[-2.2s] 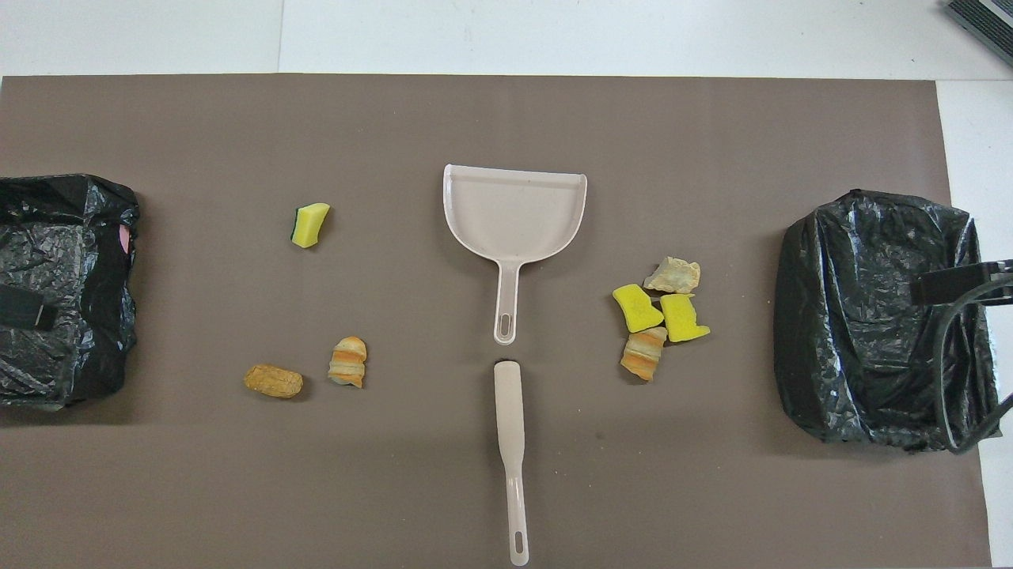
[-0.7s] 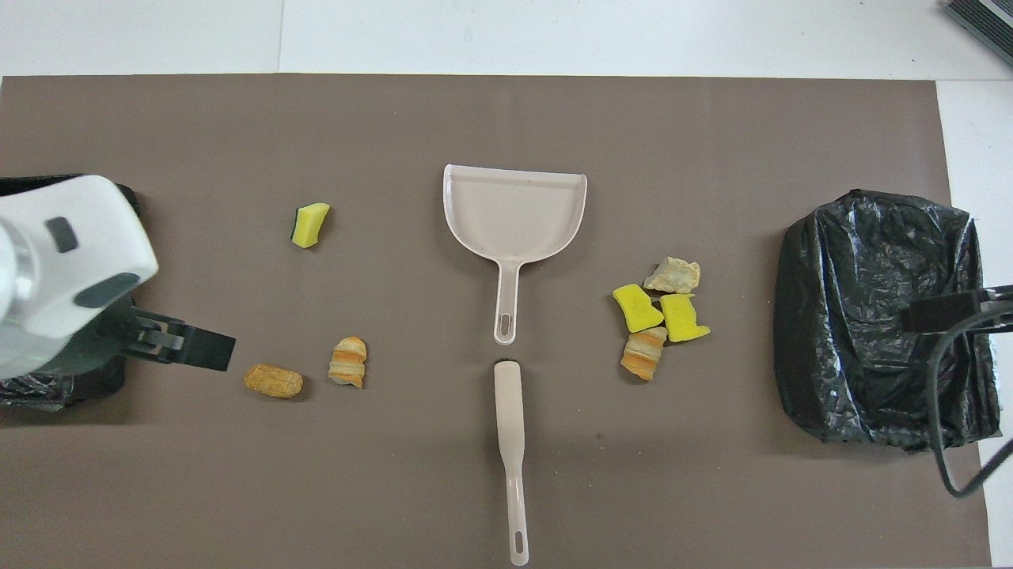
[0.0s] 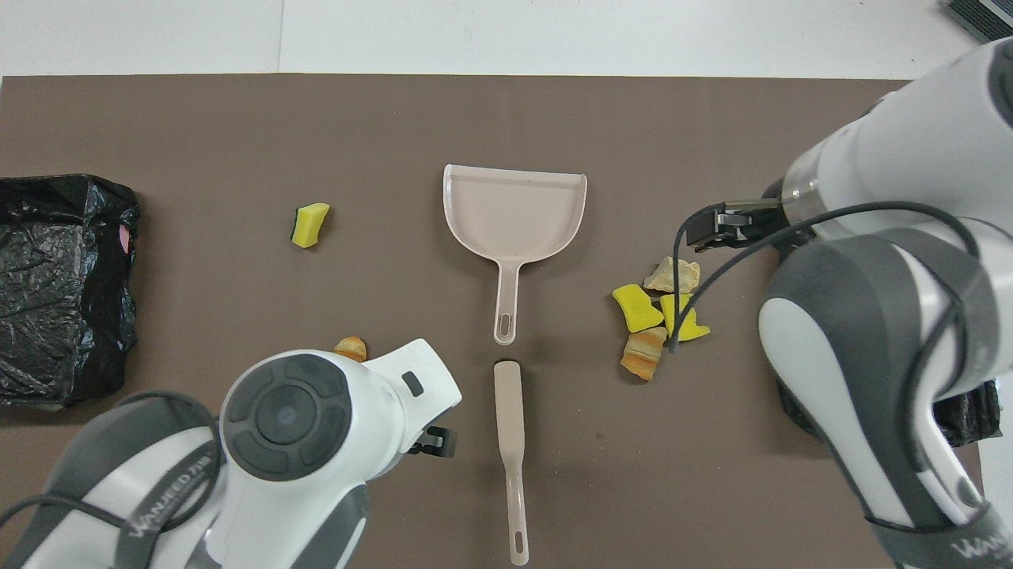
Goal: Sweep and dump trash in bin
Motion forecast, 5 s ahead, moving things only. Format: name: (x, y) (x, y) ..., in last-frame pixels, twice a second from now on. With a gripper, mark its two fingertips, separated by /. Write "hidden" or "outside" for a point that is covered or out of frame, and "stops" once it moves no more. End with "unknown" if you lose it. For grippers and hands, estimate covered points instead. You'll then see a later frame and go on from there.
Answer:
beige dustpan: (514, 224) (514, 224) (514, 224) (514, 224) (517, 224) (531, 212) (586, 185) (605, 218) (557, 273) (505, 315) (491, 322)
beige hand brush: (511, 455) (511, 455) (511, 455) (511, 455) (513, 456) (515, 461) (455, 455) (346, 436) (258, 431) (201, 442) (241, 444)
robot's left gripper: (428, 436)/(356, 422) (509, 472)/(446, 465) (538, 487)/(477, 480) (532, 493)/(489, 488) (534, 504)/(494, 499) (522, 504)/(505, 502) (475, 513)/(457, 512) (352, 483)/(332, 486) (255, 452)/(234, 459) (215, 482)/(195, 488) (245, 489)/(226, 494)
robot's right gripper: (773, 243)/(696, 242) (604, 262)/(541, 248) (535, 286)/(477, 274) (532, 282)/(478, 270) (514, 285)/(495, 281) (544, 268)/(524, 267) (658, 231)/(640, 241) (696, 244)/(686, 263) (628, 288)/(622, 308) (584, 318)/(579, 337) (566, 325)/(562, 344)

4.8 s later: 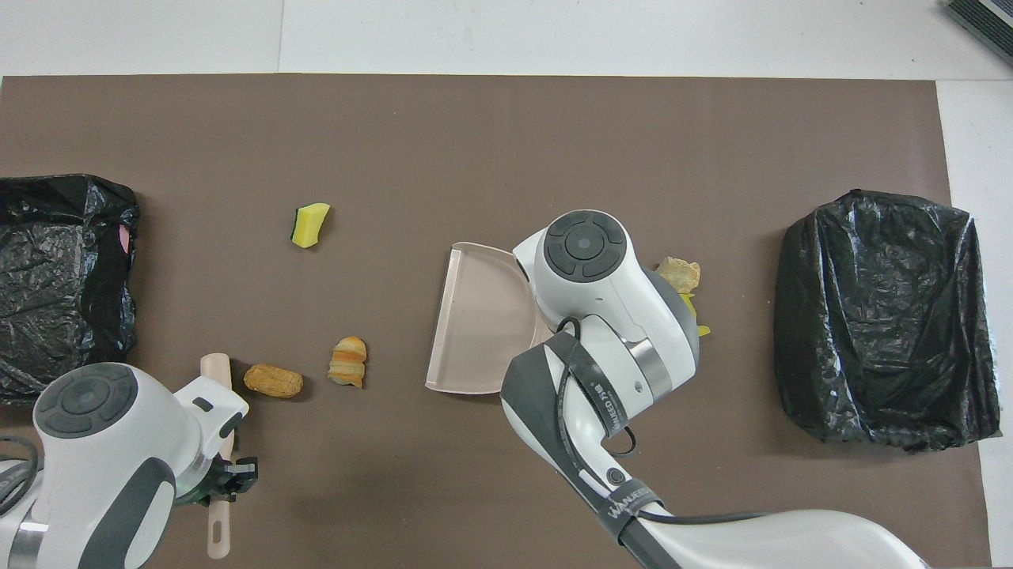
beige dustpan: (492, 321) (488, 324) (489, 330) (492, 340) (500, 345) (500, 345) (500, 345) (496, 333) (467, 333) (457, 340) (457, 340)
beige hand brush: (217, 452) (283, 430) (321, 399) (356, 389) (410, 389) (446, 365) (370, 316) (263, 232) (228, 210) (233, 218) (255, 257)
brown oblong bread roll: (272, 381) (316, 378) (351, 361) (385, 353) (439, 356) (503, 360) (497, 360) (491, 347) (461, 343) (449, 351) (449, 351)
striped croissant piece: (348, 362) (350, 362) (383, 349) (413, 341) (457, 334) (518, 319) (518, 318) (513, 312) (486, 310) (476, 316) (476, 316)
robot's left gripper: (227, 492)/(207, 496) (288, 472)/(270, 475) (332, 438)/(315, 441) (358, 426)/(341, 428) (415, 437)/(397, 437) (472, 421)/(454, 419) (381, 366)/(363, 366) (254, 283)/(237, 279) (205, 258)/(189, 251) (208, 261)/(194, 254) (226, 298)/(214, 289)
robot's right gripper: (570, 322)/(566, 341) (566, 325)/(562, 344) (566, 330)/(563, 349) (568, 339)/(565, 358) (577, 343)/(574, 362) (577, 343)/(574, 362) (577, 343)/(574, 362) (572, 344)/(565, 363) (539, 347)/(531, 365) (530, 354)/(522, 372) (530, 354)/(522, 372)

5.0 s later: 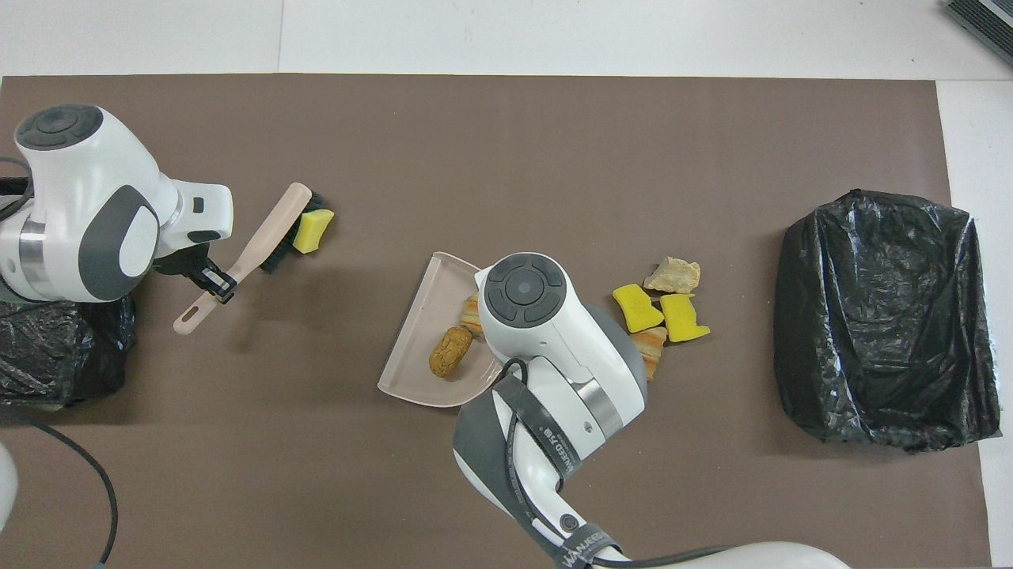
beige dustpan: (457, 340) (457, 340) (457, 340) (457, 340) (458, 340) (465, 342) (467, 343) (467, 343) (467, 343) (476, 337) (487, 329)
beige hand brush: (252, 253) (300, 306) (329, 347) (365, 352) (393, 356) (394, 395) (371, 451) (363, 467) (385, 423) (374, 411) (354, 407)
yellow sponge piece with green backing: (312, 231) (362, 286) (394, 317) (419, 315) (437, 317) (433, 349) (408, 371) (396, 376) (417, 371) (426, 364) (432, 358)
brown oblong bread roll: (449, 351) (449, 351) (449, 351) (451, 353) (453, 354) (458, 358) (461, 362) (461, 362) (461, 362) (470, 356) (482, 348)
striped croissant piece: (476, 316) (476, 316) (476, 316) (476, 318) (477, 319) (479, 319) (481, 319) (481, 319) (481, 319) (492, 313) (506, 306)
robot's left gripper: (224, 295)/(211, 286) (271, 349)/(260, 340) (302, 392)/(291, 386) (359, 412)/(345, 407) (378, 400)/(362, 395) (384, 442)/(367, 439) (368, 497)/(349, 496) (347, 548)/(327, 548) (381, 473)/(363, 471) (395, 446)/(378, 444) (355, 453)/(336, 452)
robot's right gripper: (530, 354)/(522, 372) (530, 354)/(522, 372) (530, 354)/(522, 372) (531, 354)/(523, 373) (531, 355)/(523, 374) (533, 355)/(525, 373) (534, 356)/(526, 374) (535, 356)/(527, 374) (535, 356)/(527, 374) (535, 356)/(527, 374) (557, 345)/(548, 363)

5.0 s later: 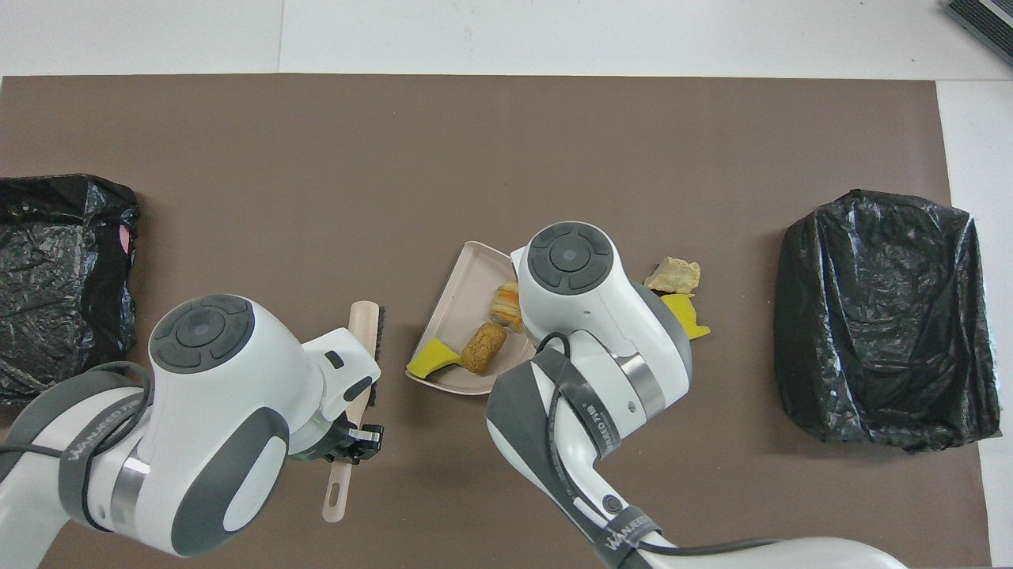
beige dustpan: (488, 329) (579, 275) (769, 256) (936, 282) (1001, 300) (1004, 302) (1006, 286) (992, 265) (918, 222) (759, 203) (579, 222)
beige hand brush: (353, 406) (386, 453) (453, 518) (453, 527) stops
yellow sponge piece with green backing: (432, 357) (516, 312) (694, 288) (865, 323) (936, 346) (919, 365) (902, 397) (899, 403) (899, 403) hidden (899, 403)
brown oblong bread roll: (483, 348) (572, 302) (756, 286) (926, 314) (993, 332) (967, 336) (927, 331) (941, 334) (937, 332) hidden (937, 332)
striped croissant piece: (506, 305) (601, 256) (781, 236) (945, 262) (1002, 280) (960, 286) (900, 290) (890, 291) (890, 291) hidden (890, 291)
robot's left gripper: (354, 453)/(335, 452) (394, 507)/(374, 508) outside outside outside (486, 538)/(432, 545) (421, 428)/(351, 436) (311, 324)/(231, 326) (147, 307)/(49, 299) (113, 291)/(12, 285) (76, 291)/outside
robot's right gripper: (561, 343)/(552, 361) (668, 304)/(658, 324) (868, 290)/(859, 310) outside outside outside outside outside outside (819, 276)/(794, 284) (611, 294)/(588, 296)

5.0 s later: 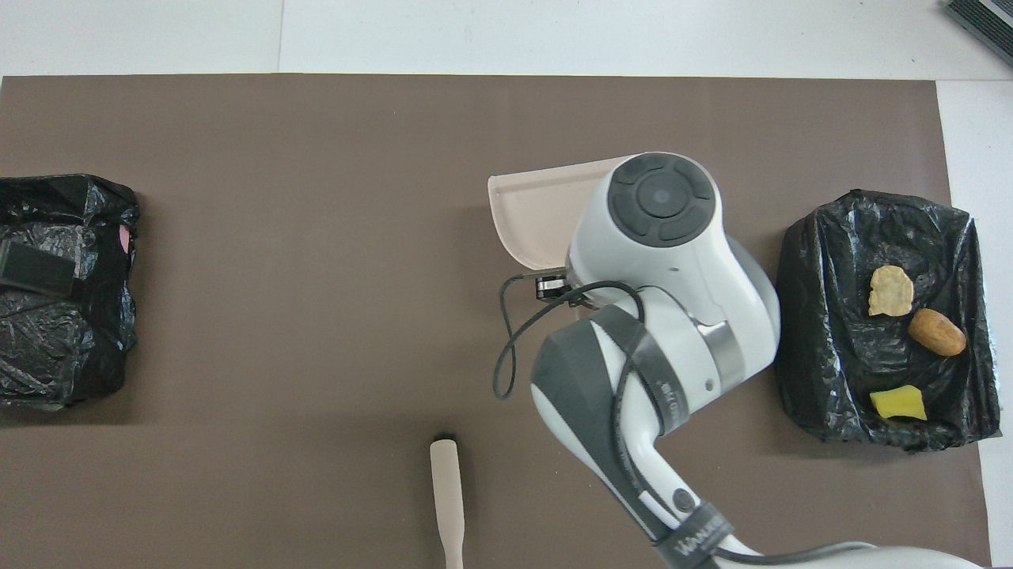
beige dustpan: (567, 223) (471, 241) (440, 250) stops
beige hand brush: (449, 530) (449, 530) (449, 530) (449, 530) (449, 530) (449, 530) (449, 530) (449, 530) (457, 523) (554, 491) (697, 394)
robot's left gripper: (72, 291)/outside (65, 293)/outside (69, 293)/outside (69, 296)/outside (79, 296)/outside (116, 295)/(13, 286) (235, 281)/(146, 264) (380, 294)/(310, 282) (451, 305)/(391, 297) (454, 309)/(402, 303) (442, 306)/(420, 303)
robot's right gripper: (599, 296)/(577, 297) (467, 308)/(446, 307) (445, 311)/(425, 310) (450, 314)/(414, 312) (473, 388)/(407, 392) (492, 542)/(425, 554) outside outside outside outside (732, 456)/(712, 459)

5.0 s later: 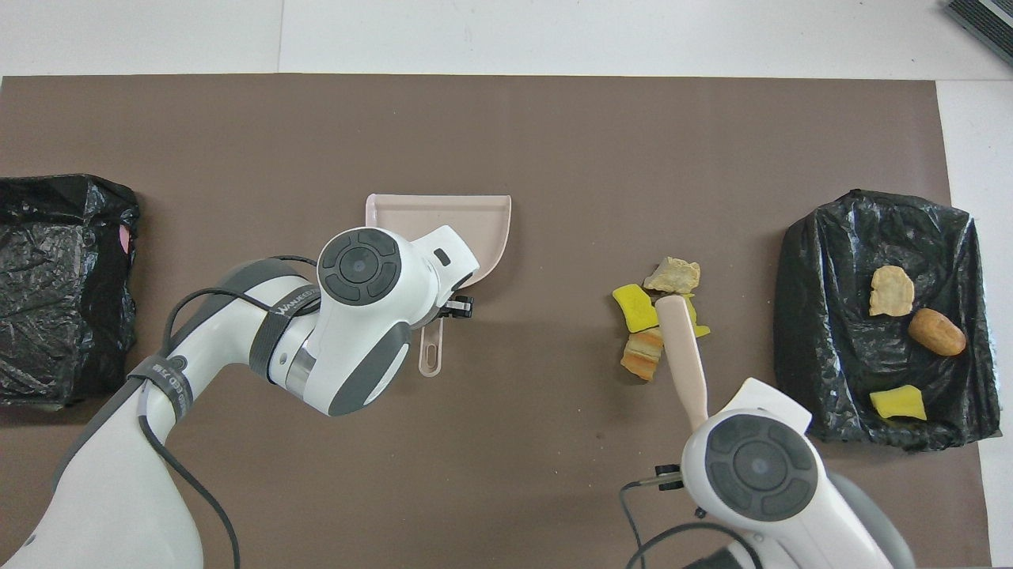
beige dustpan: (438, 254) (445, 242) (443, 279) (458, 322) (465, 343) (468, 355) (470, 362) (467, 362) (460, 357) (455, 351) (451, 348)
beige hand brush: (693, 398) (740, 343) (698, 365) (660, 368) (685, 366) (638, 389) (578, 405) (547, 399) (599, 357) (640, 306) (594, 329)
yellow sponge piece: (636, 307) (636, 307) (617, 309) (576, 318) (568, 319) (549, 318) (508, 309) (486, 305) (477, 299) (463, 290) (457, 286)
yellow sponge piece: (682, 319) (682, 319) (659, 330) (617, 336) (612, 337) (590, 337) (535, 342) (511, 341) (517, 336) (510, 332) (508, 327)
striped croissant piece: (643, 354) (643, 354) (624, 366) (603, 380) (600, 382) (591, 385) (551, 394) (522, 400) (511, 394) (505, 383) (506, 376)
pale bread chunk: (673, 275) (673, 275) (654, 283) (613, 291) (608, 292) (584, 291) (570, 287) (567, 286) (567, 286) (564, 287) (540, 296)
robot's left gripper: (444, 307)/(419, 304) (424, 304)/(405, 297) (396, 325)/(382, 309) (400, 362)/(391, 343) (399, 382)/(391, 362) (398, 381)/(394, 361) (400, 387)/(396, 366) (398, 388)/(394, 368) (393, 384)/(389, 363) (386, 380)/(380, 360) (387, 382)/(379, 363)
robot's right gripper: (723, 464)/(703, 466) (762, 402)/(743, 405) (722, 423)/(705, 426) (676, 431)/(659, 434) (718, 417)/(700, 420) (663, 446)/(646, 449) (597, 466)/(581, 469) (548, 473)/(531, 475) (623, 432)/(606, 435) (674, 353)/(657, 359) (616, 377)/(601, 384)

